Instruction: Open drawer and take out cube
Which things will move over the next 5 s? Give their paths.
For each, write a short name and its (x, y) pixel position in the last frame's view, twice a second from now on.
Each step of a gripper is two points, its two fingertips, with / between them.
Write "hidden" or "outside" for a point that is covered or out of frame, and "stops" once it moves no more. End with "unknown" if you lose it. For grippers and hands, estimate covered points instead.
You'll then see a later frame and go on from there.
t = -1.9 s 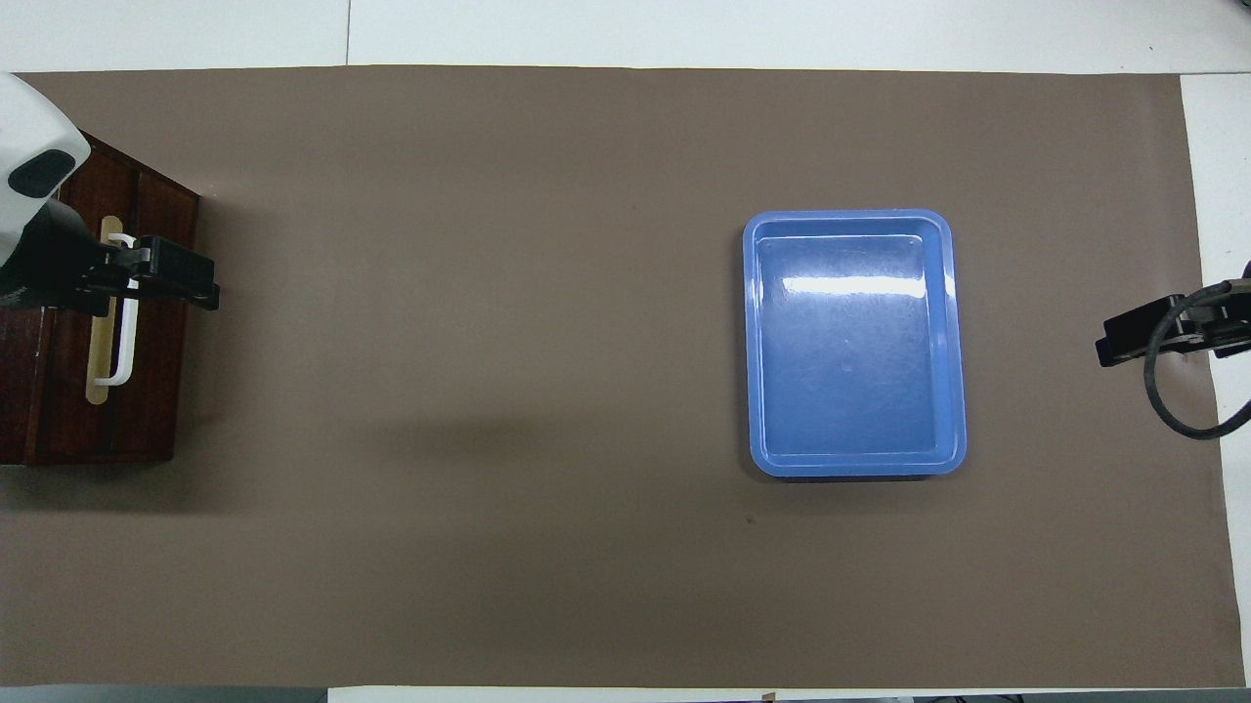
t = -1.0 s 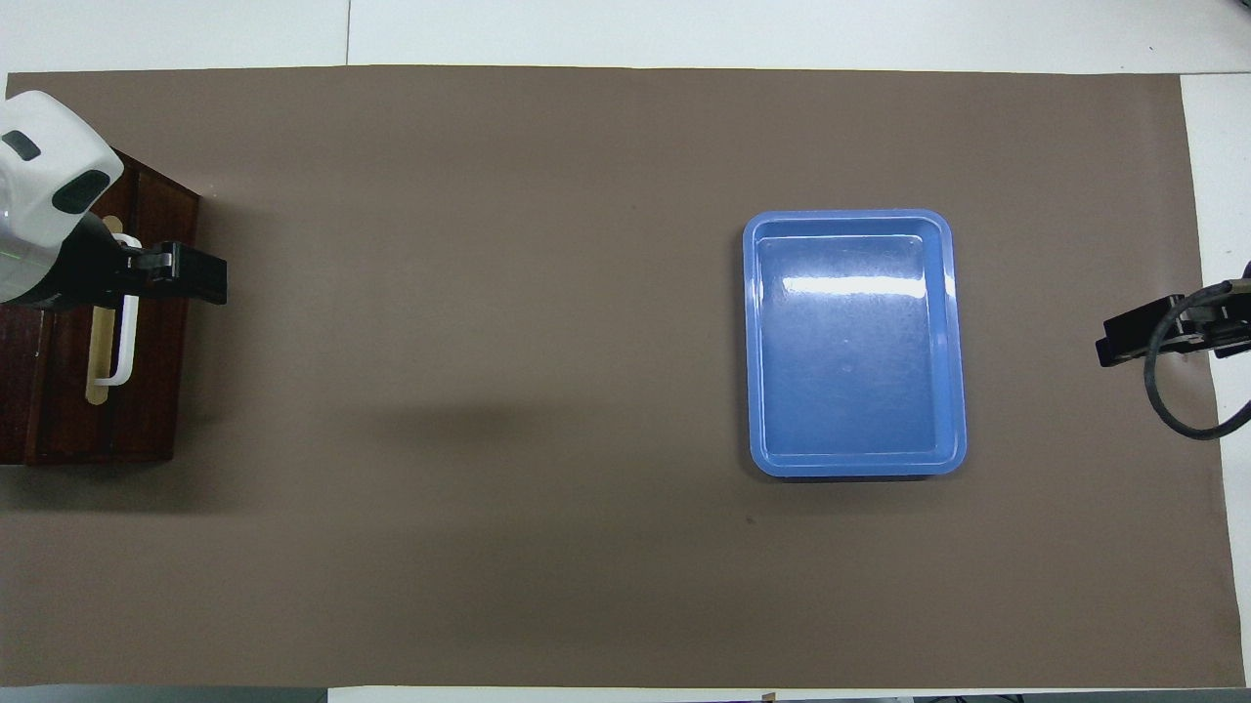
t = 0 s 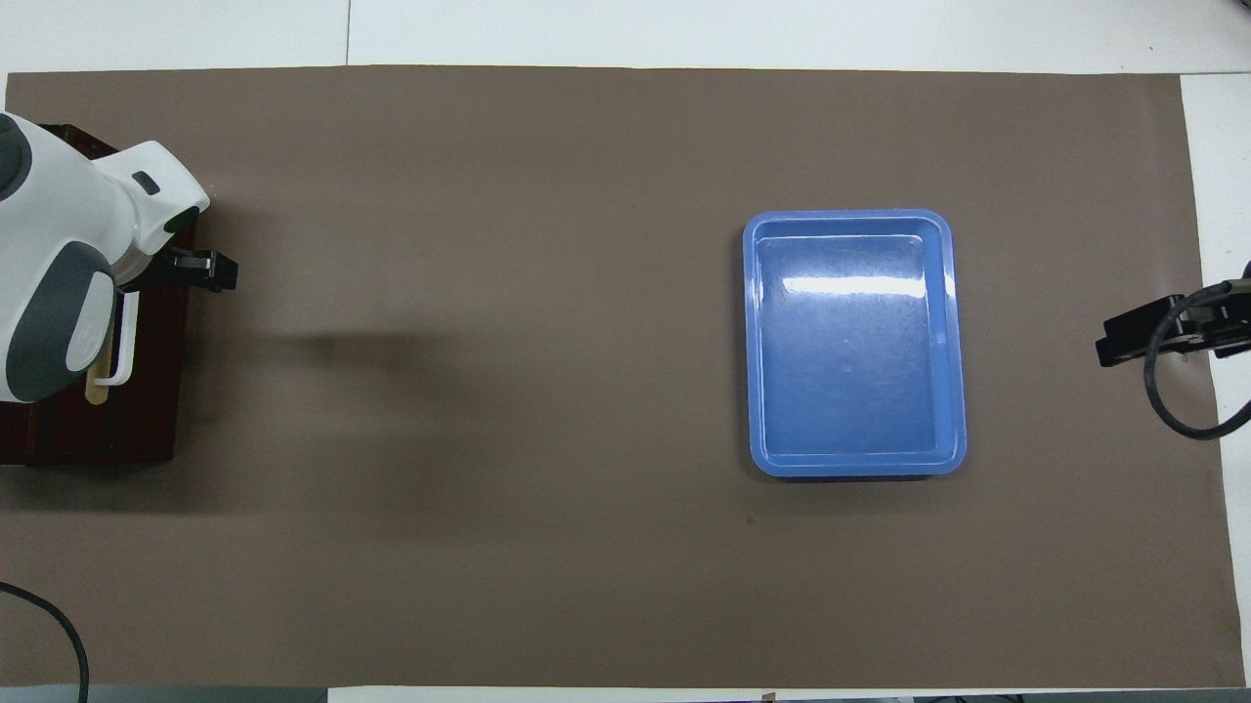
wooden drawer with white handle: (90, 301) (90, 301) (91, 301) (102, 300) (123, 299) (141, 299) stops
robot's left gripper: (196, 281)/(103, 274) (197, 288)/(106, 280) (214, 302)/(127, 293) (268, 300)/(185, 283) (320, 303)/(240, 281) (323, 283)/(238, 259) (275, 214)/(181, 234) (97, 212)/(30, 284) (122, 242)/(99, 327) (126, 242)/(110, 323) (122, 240)/(112, 319)

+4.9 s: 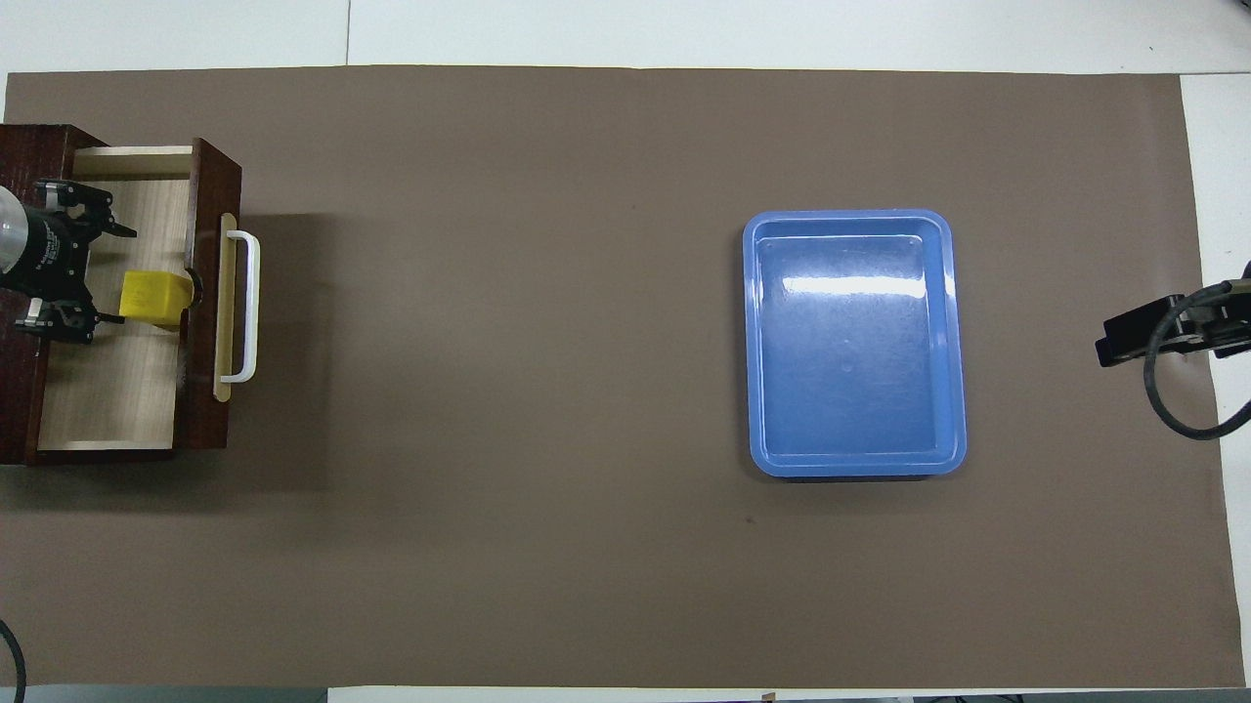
yellow cube: (154, 297) (154, 297) (150, 286) (145, 271) (137, 244) (355, 244) (406, 255) (414, 257) (419, 258) stops
robot's left gripper: (122, 236)/(112, 316) (132, 245)/(123, 321) (148, 261)/(143, 307) (100, 241)/(94, 291) (207, 205)/(204, 259) (332, 224)/(345, 276) (378, 239)/(394, 290) (382, 241)/(398, 291) (384, 241)/(400, 291) (392, 244)/(407, 294) (394, 245)/(408, 295)
robot's right gripper: (1216, 346)/(1108, 354) (1216, 346)/(1108, 354) (1218, 346)/(1110, 354) (1218, 346)/(1110, 354) (1218, 346)/(1110, 354) (1137, 366)/(1040, 347) (903, 410)/(839, 346) (704, 383)/(680, 300) (617, 363)/(589, 277) (547, 307)/(525, 222) (494, 332)/(469, 247)

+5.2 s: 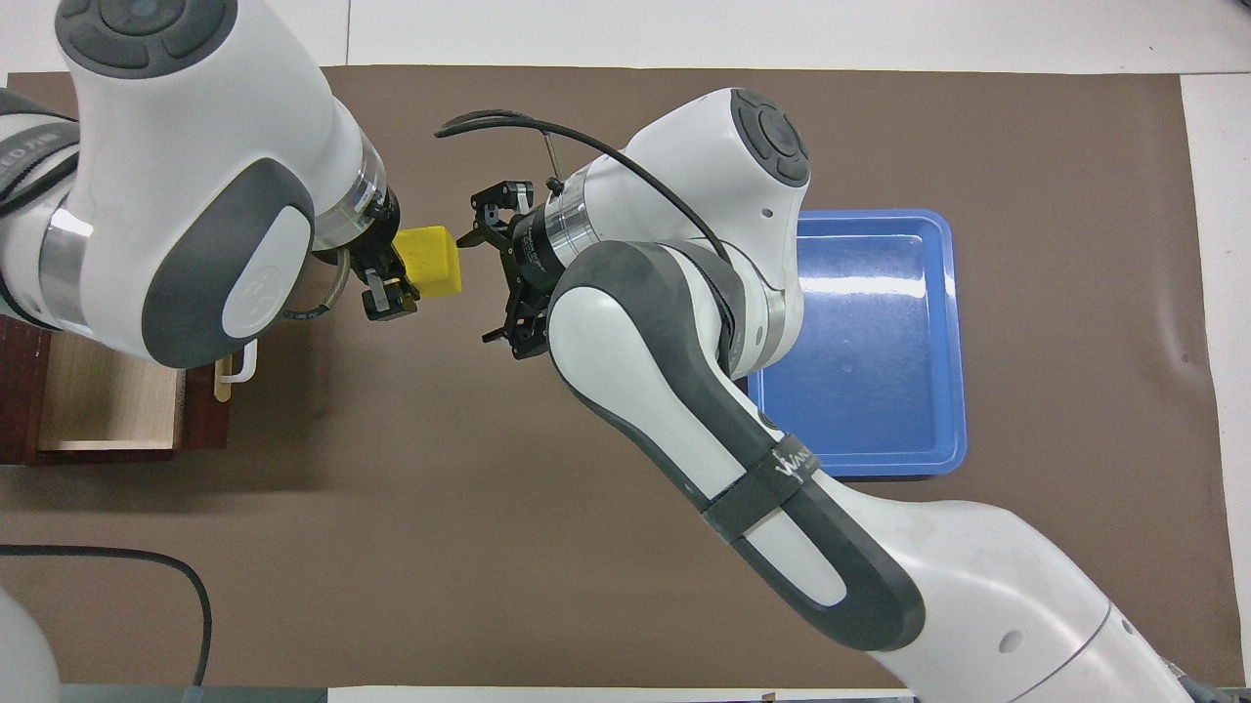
wooden drawer with white handle: (141, 299) (141, 299) (141, 299) (141, 299) (141, 299) (141, 299) (141, 299) (140, 299) (139, 299) (104, 301) (90, 301)
yellow cube: (424, 262) (427, 262) (433, 266) (449, 273) (458, 273) (482, 259) (511, 240) (695, 205) (862, 176) (891, 243) (902, 271)
robot's left gripper: (391, 245)/(406, 295) (394, 246)/(409, 296) (401, 251)/(415, 301) (414, 259)/(427, 309) (426, 257)/(439, 308) (416, 230)/(433, 319) (365, 226)/(372, 315) (280, 257)/(276, 338) (189, 259)/(176, 339) (121, 252)/(109, 333) (77, 244)/(56, 327)
robot's right gripper: (490, 333)/(466, 248) (493, 324)/(469, 237) (473, 330)/(450, 241) (465, 336)/(441, 250) (468, 307)/(454, 249) (483, 290)/(472, 237) (552, 245)/(545, 192) (777, 167)/(780, 119) (856, 226)/(857, 182) (889, 272)/(887, 230) (898, 294)/(894, 254)

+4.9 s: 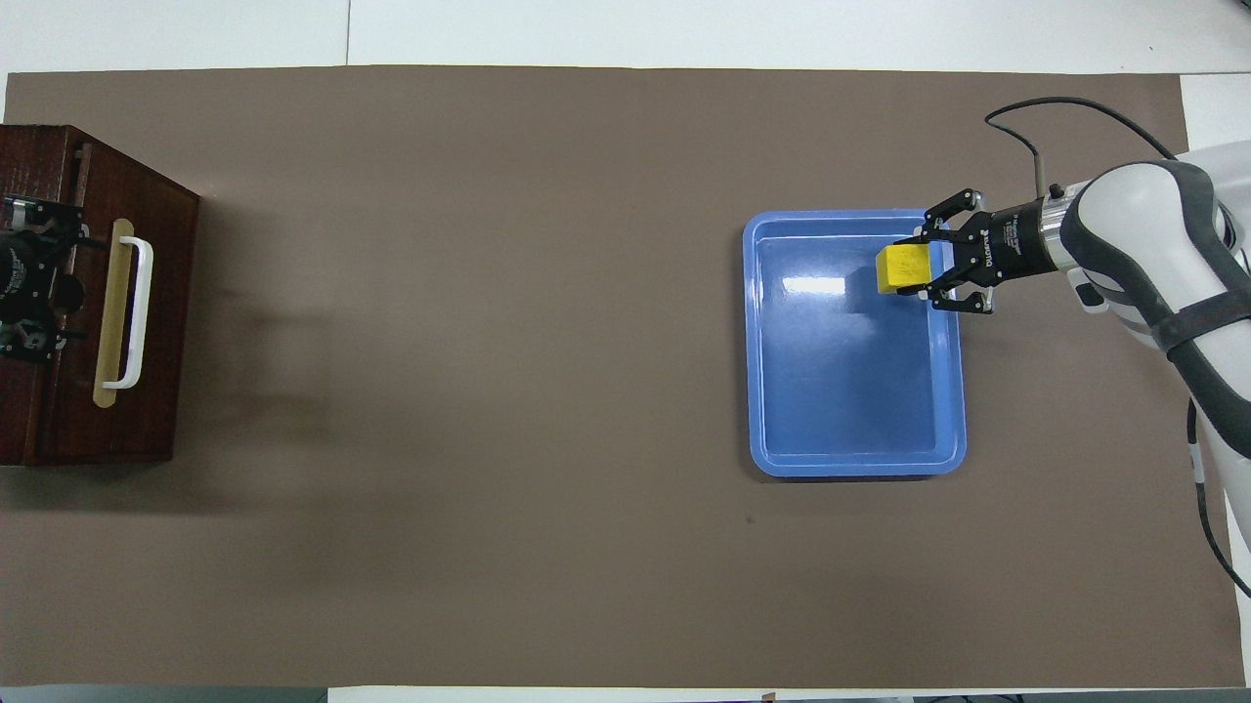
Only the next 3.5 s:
robot's left gripper: (89, 247)/(72, 329) (73, 234)/(46, 316) (123, 220)/(45, 284) (151, 301)/(49, 325) (196, 309)/(94, 323) (176, 305)/(74, 317) (185, 307)/(85, 316) (192, 319)/(93, 318)
robot's right gripper: (899, 289)/(896, 249) (896, 305)/(891, 266) (897, 310)/(892, 269) (904, 318)/(896, 252) (956, 282)/(934, 205) (1076, 287)/(1003, 240) outside/(1138, 349) outside/(1140, 342)

